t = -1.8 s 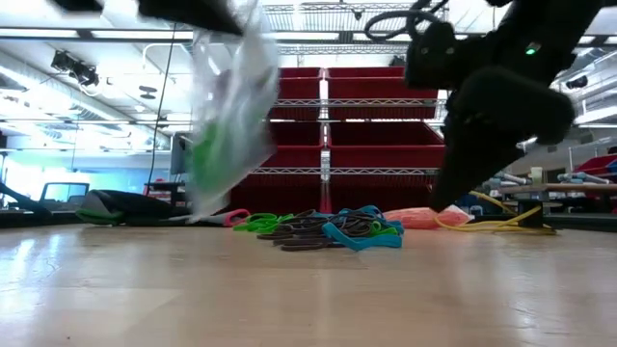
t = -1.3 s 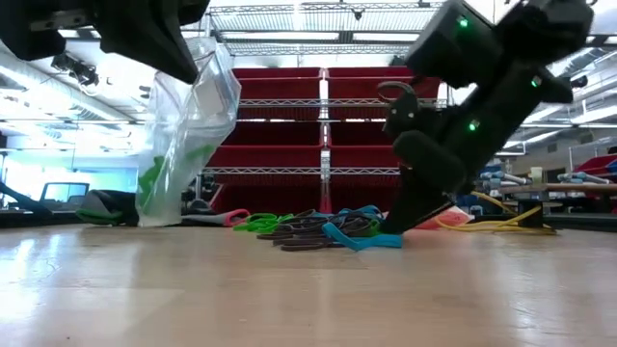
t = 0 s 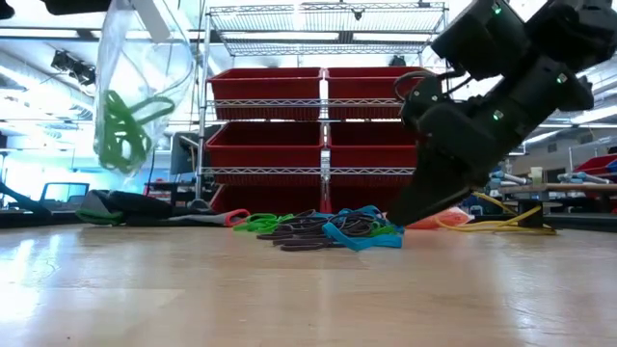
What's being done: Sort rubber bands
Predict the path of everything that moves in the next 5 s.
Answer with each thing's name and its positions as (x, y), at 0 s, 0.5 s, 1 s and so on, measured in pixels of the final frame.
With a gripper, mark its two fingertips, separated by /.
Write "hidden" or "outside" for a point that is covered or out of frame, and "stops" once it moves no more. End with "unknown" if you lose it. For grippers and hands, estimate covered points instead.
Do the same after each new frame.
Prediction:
clear plastic zip bag: (143, 73) (143, 64) (143, 55) (143, 46) (96, 101) (123, 104) (138, 80) (142, 62) (130, 61) (118, 66) (103, 65)
bunch of green rubber bands: (128, 132) (131, 121) (134, 111) (137, 100) (102, 166) (138, 166) (149, 138) (155, 118) (140, 113) (121, 116) (100, 106)
green rubber band: (382, 230) hidden hidden hidden hidden hidden (199, 13) (201, 8) (196, 46) (172, 100) (160, 91)
robot's left gripper: (135, 0)/(132, 1) outside outside outside outside (125, 4)/(121, 6) outside outside outside outside outside
robot's right gripper: (389, 223)/(396, 226) (386, 239)/(390, 239) (400, 181)/(400, 181) outside outside (196, 12)/(196, 12) (206, 20)/(206, 20) (211, 6)/(211, 6) (231, 34)/(234, 55) (224, 15)/(230, 31) (202, 16)/(212, 44)

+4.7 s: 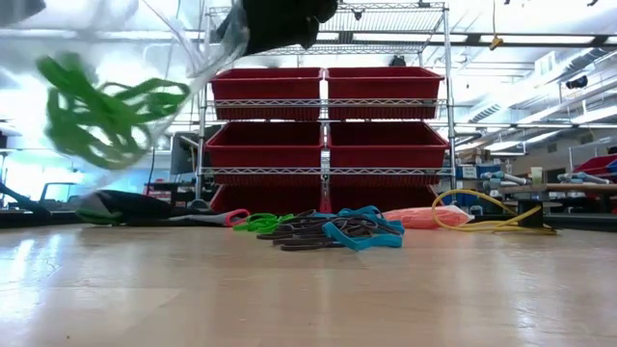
clear plastic zip bag: (106, 67) (101, 64) (101, 57) (95, 60) (103, 77) (135, 87) (164, 85) (188, 67) (198, 54) (201, 75) (205, 96)
bunch of green rubber bands: (102, 114) (98, 101) (91, 88) (73, 86) (82, 113) (115, 131) (138, 133) (166, 119) (196, 95) (206, 114) (217, 132)
green rubber band: (159, 99) (160, 85) (159, 74) (155, 85) (163, 112) (179, 131) (191, 138) (214, 122) (239, 89) (235, 109) (232, 129)
robot's left gripper: outside outside outside outside outside outside outside outside outside (206, 48)/(203, 48) (212, 48)/(209, 49)
robot's right gripper: (222, 37)/(228, 51) (196, 11)/(201, 41) (197, 29)/(200, 51) (197, 21)/(192, 50) (197, 92)/(196, 114) (222, 141)/(222, 142) (226, 132)/(226, 132) (241, 108)/(241, 108) (252, 60)/(252, 60) (252, 68)/(252, 68) (247, 64)/(247, 64)

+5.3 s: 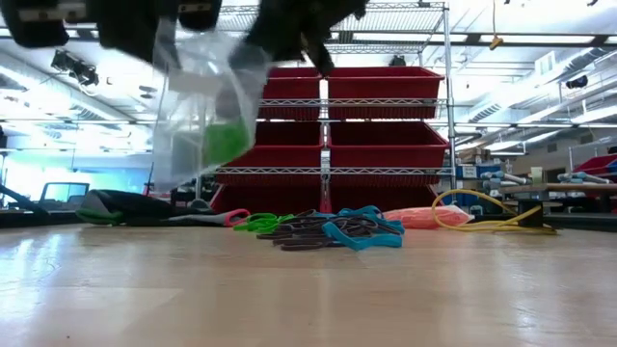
clear plastic zip bag: (207, 108) (202, 125) (198, 130) (198, 133) (199, 135) (213, 142) (280, 151) (350, 113) (392, 136) (397, 144) (394, 140)
bunch of green rubber bands: (224, 143) (209, 160) (191, 165) (193, 171) (194, 178) (209, 188) (278, 194) (352, 153) (390, 182) stops
green rubber band: (229, 141) (218, 158) (209, 171) (212, 176) (215, 182) (229, 192) (293, 199) (359, 149) (400, 178) stops
robot's left gripper: (179, 71)/(176, 72) (187, 92)/(184, 94) (189, 90)/(187, 91) (202, 77)/(200, 78) (190, 87)/(188, 88) (201, 86)/(168, 87) (207, 55)/(178, 56) (178, 59)/(158, 56) (220, 122)/(209, 123) (248, 193)/(243, 198) (267, 218)/(267, 224)
robot's right gripper: (233, 71)/(233, 71) (207, 86)/(207, 86) (211, 90)/(211, 90) (214, 94)/(214, 94) (215, 95)/(215, 95) (232, 109)/(232, 109) (305, 139)/(305, 139) (358, 71)/(358, 71) (403, 113)/(403, 113) (405, 109)/(405, 109) (400, 105)/(400, 105)

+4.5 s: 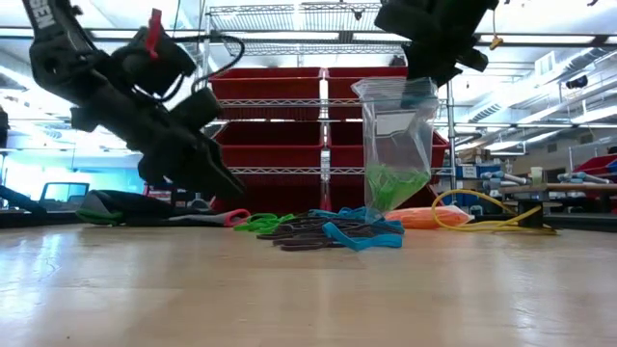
green rubber band: (258, 221) (260, 223) (258, 221) (259, 221) (259, 221) (250, 198) (237, 169) (230, 177) (226, 209) (233, 221) (233, 226)
green rubber band: (255, 227) (255, 227) (255, 227) (255, 227) (255, 227) (246, 207) (236, 183) (225, 192) (214, 222) (220, 229) (221, 231)
robot's left gripper: (248, 193)/(243, 198) (267, 218)/(267, 224) (263, 193)/(263, 193) (239, 196)/(238, 197) (256, 225)/(257, 230) (258, 204)/(258, 204) (238, 145)/(238, 144) (225, 177)/(224, 176) (220, 219)/(219, 217) (233, 218)/(231, 214) (233, 217)/(232, 215)
robot's right gripper: (405, 109)/(405, 109) (400, 105)/(400, 105) (401, 103)/(401, 103) (400, 102)/(400, 102) stops

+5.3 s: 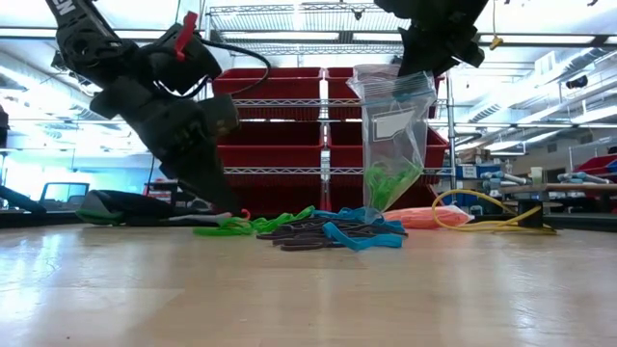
clear plastic zip bag: (393, 134) (393, 133) (393, 133) (392, 133) (388, 131) (371, 120) (364, 121) (360, 118) (353, 111) (345, 103) (343, 101)
bunch of green rubber bands: (389, 184) (389, 184) (389, 184) (389, 184) (385, 183) (365, 174) (361, 171) (357, 169) (346, 165) (340, 151) (342, 147)
green rubber band: (401, 179) (401, 178) (401, 178) (401, 178) (393, 176) (374, 168) (371, 163) (367, 161) (358, 158) (348, 145) (349, 142)
green rubber band: (235, 225) (235, 225) (238, 226) (254, 189) hidden (353, 23) (353, 106) (352, 152) (344, 158) (339, 145) (341, 141)
green rubber band: (222, 231) (222, 231) (227, 230) (233, 231) stops
robot's left gripper: (239, 212)/(237, 207) (235, 216)/(232, 214) (237, 227)/(236, 227) (263, 182)/(263, 182) outside outside (362, 53)/(362, 52) (346, 1)/outside (338, 20)/(320, 15) (329, 68)/(315, 81) (323, 90)/(321, 93)
robot's right gripper: (397, 99)/(397, 99) (396, 98)/(396, 98) (396, 98)/(396, 98) (396, 98)/(396, 98) (385, 92)/(385, 92) (372, 84)/(372, 84) (362, 76)/(362, 76) (362, 76)/(362, 76) (354, 71)/(354, 71) (341, 60)/(341, 60) (338, 57)/(338, 57)

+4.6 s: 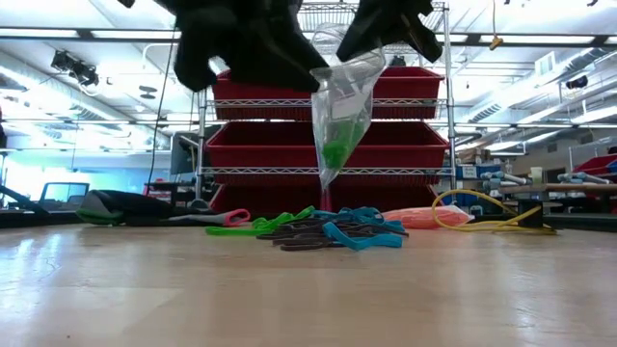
clear plastic zip bag: (344, 101) (342, 101) (335, 119) (327, 138) (322, 152) (319, 156) (323, 166) (322, 163) (322, 161) (322, 159) (302, 152)
bunch of green rubber bands: (339, 147) (342, 147) (337, 165) (333, 184) (330, 199) (327, 200) (326, 207) (329, 204) (333, 200) (323, 203) (308, 202)
green rubber band: (347, 142) (350, 142) (345, 164) (340, 186) (337, 203) (335, 204) (336, 213) (339, 210) (341, 206) (342, 200) (312, 201)
green rubber band: (339, 142) (341, 141) (336, 160) (332, 179) (329, 195) (326, 196) (324, 204) (327, 201) (331, 198) (317, 200) (308, 200)
robot's left gripper: (331, 73)/(319, 88) (317, 98)/(316, 99) (307, 90)/(306, 90) (284, 99)/(284, 99) (289, 88)/(289, 88) (283, 95)/(283, 95) (279, 104)/(279, 104) (275, 107)/(275, 107) (280, 101)/(280, 101) (278, 116)/(278, 116) (292, 105)/(292, 105)
robot's right gripper: (339, 58)/(339, 58) (338, 57)/(338, 57) (336, 46)/(345, 59) (352, 61)/(367, 75) (319, 4)/(313, 10) (311, 94)/(303, 93) (348, 134)/(340, 131) (363, 145)/(356, 139) (338, 128)/(336, 124) (340, 103)/(340, 103) (320, 58)/(319, 59)

